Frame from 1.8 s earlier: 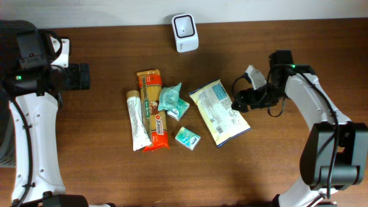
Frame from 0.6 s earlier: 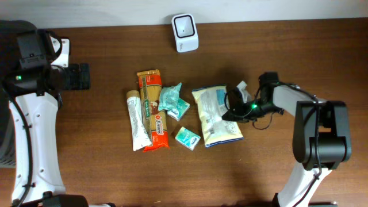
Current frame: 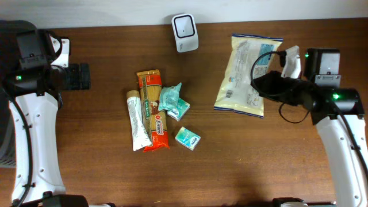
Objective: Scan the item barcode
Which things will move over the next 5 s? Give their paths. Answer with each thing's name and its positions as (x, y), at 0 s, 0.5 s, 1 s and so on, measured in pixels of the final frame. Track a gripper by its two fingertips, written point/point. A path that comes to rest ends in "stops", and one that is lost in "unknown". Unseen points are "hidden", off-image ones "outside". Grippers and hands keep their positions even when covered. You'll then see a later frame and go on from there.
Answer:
pale yellow bag with blue edges: (248, 75) hidden hidden (174, 6) (267, 76) (265, 97) (265, 102) stops
small teal tissue pack: (187, 138) (187, 138) (187, 138) (187, 138) (187, 138) (187, 138) (187, 138) (187, 138) (189, 138) (192, 137) (200, 127)
robot's right gripper: (252, 83)/(252, 83) outside (179, 9)/(179, 8) (182, 9)/(182, 9) (266, 67)/(266, 67) (270, 100)/(278, 100) (216, 99)/(230, 94) (178, 132)/(187, 126) (166, 128)/(172, 128) (178, 148)/(184, 147) (197, 123)/(203, 120)

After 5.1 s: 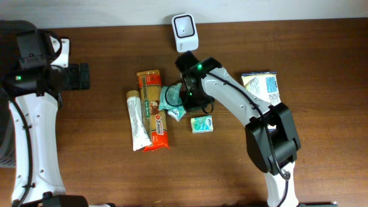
small teal tissue pack: (202, 124) (202, 126) (203, 128) (203, 129) (200, 127) (198, 125) (198, 125) (198, 119) (198, 103) (195, 86) hidden
robot's right gripper: (191, 109)/(193, 109) (195, 128)/(195, 128) (224, 112)/(224, 112) (215, 127)/(215, 127) (217, 127)/(217, 127) (207, 122)/(207, 122) (197, 123)/(207, 123) (201, 134)/(201, 134) (207, 88)/(207, 88) (202, 81)/(202, 81) (215, 61)/(215, 61)

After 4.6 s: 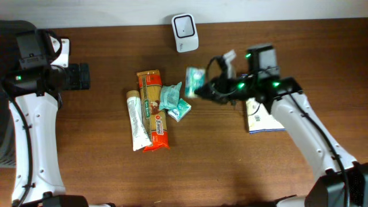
small teal tissue pack: (195, 82) hidden hidden hidden (244, 48) (269, 99) stops
robot's right gripper: (197, 94)/(197, 94) (205, 35)/(206, 35) (193, 22)/(193, 21) (194, 32)/(194, 32) (252, 58)/(252, 58) (260, 97)/(271, 100) (182, 97)/(193, 96) (167, 108)/(167, 108) (170, 111)/(170, 111) (188, 113)/(189, 113) (204, 113)/(207, 113)

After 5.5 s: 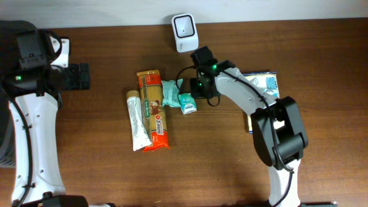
small teal tissue pack: (187, 103) (187, 103) (187, 103) (190, 97) (203, 74) hidden hidden hidden hidden hidden hidden
robot's right gripper: (196, 94)/(199, 94) (180, 107)/(184, 107) (191, 108)/(198, 109) (191, 107)/(192, 107) (204, 80)/(204, 80) (230, 67)/(230, 67) (204, 81)/(204, 81) (209, 32)/(209, 32) (203, 24)/(203, 24) (186, 42)/(186, 42) (254, 72)/(254, 72)

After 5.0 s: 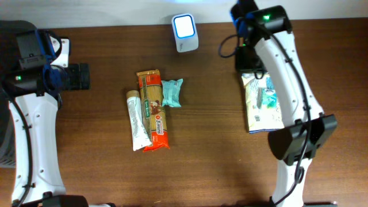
soft teal pouch: (171, 93) (171, 93) (171, 93) (171, 93) (171, 93) (172, 93) (178, 95) (184, 96) (186, 96) (191, 94) (191, 94)
robot's right gripper: (254, 72)/(254, 72) (263, 85)/(278, 90) (194, 68)/(217, 70) (159, 98)/(181, 101) (163, 102)/(180, 104) (163, 105)/(178, 106) (189, 115)/(197, 112) (194, 83)/(201, 81) (184, 98)/(195, 96) (197, 72)/(212, 63) (202, 94)/(209, 91)

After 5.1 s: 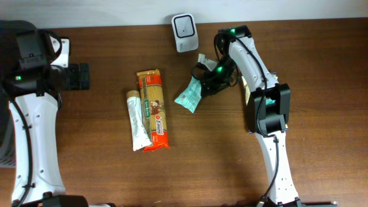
soft teal pouch: (191, 94) (191, 94) (191, 95) (191, 95) (190, 96) (189, 93) (196, 72) (195, 39) (187, 5) (187, 3) hidden
robot's right gripper: (202, 96)/(208, 94) (205, 63)/(207, 63) (211, 94)/(213, 93) (206, 82)/(221, 80) (190, 96)/(201, 93) (197, 101)/(198, 101) (218, 65)/(218, 65) (188, 28)/(188, 28) (191, 5)/(191, 5) (189, 5)/(189, 5) (211, 26)/(211, 26)

